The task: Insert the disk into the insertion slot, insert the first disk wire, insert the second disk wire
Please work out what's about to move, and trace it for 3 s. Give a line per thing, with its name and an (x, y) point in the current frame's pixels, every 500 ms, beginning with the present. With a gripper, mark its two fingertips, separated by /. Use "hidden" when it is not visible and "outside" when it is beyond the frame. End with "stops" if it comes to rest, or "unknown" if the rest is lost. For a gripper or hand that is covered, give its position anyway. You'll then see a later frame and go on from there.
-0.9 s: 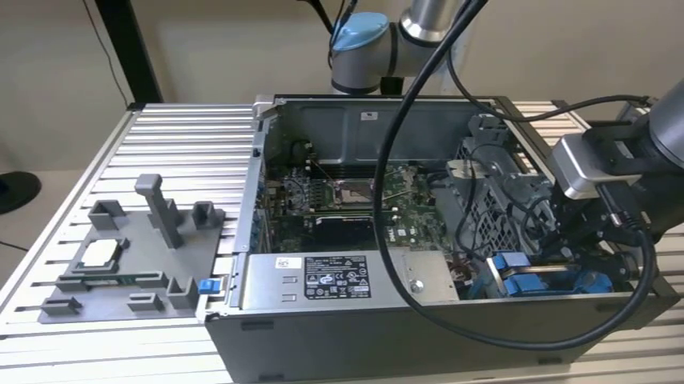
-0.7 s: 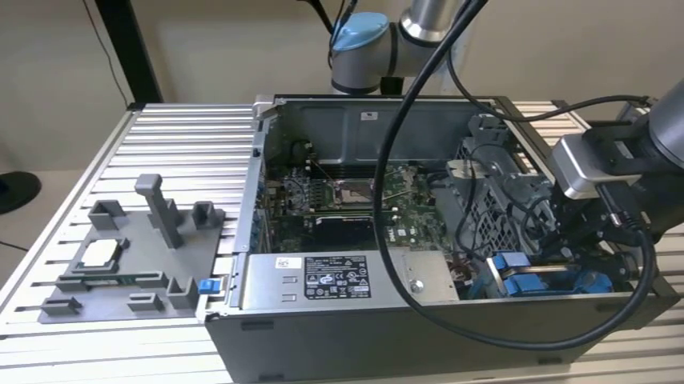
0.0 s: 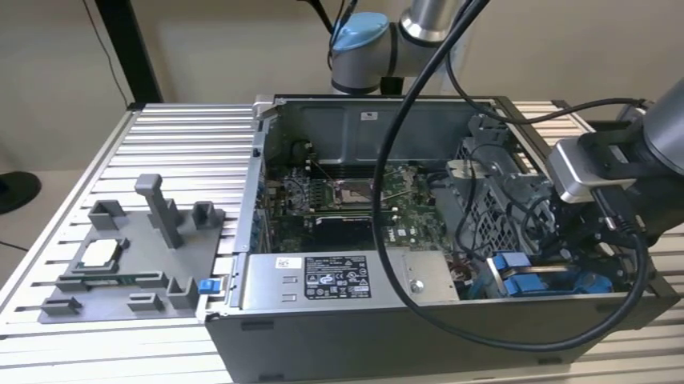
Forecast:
gripper: (551, 251)/(551, 251) (550, 253)/(550, 253) (545, 208)/(579, 279) (553, 195)/(590, 267) (563, 180)/(602, 254) stops

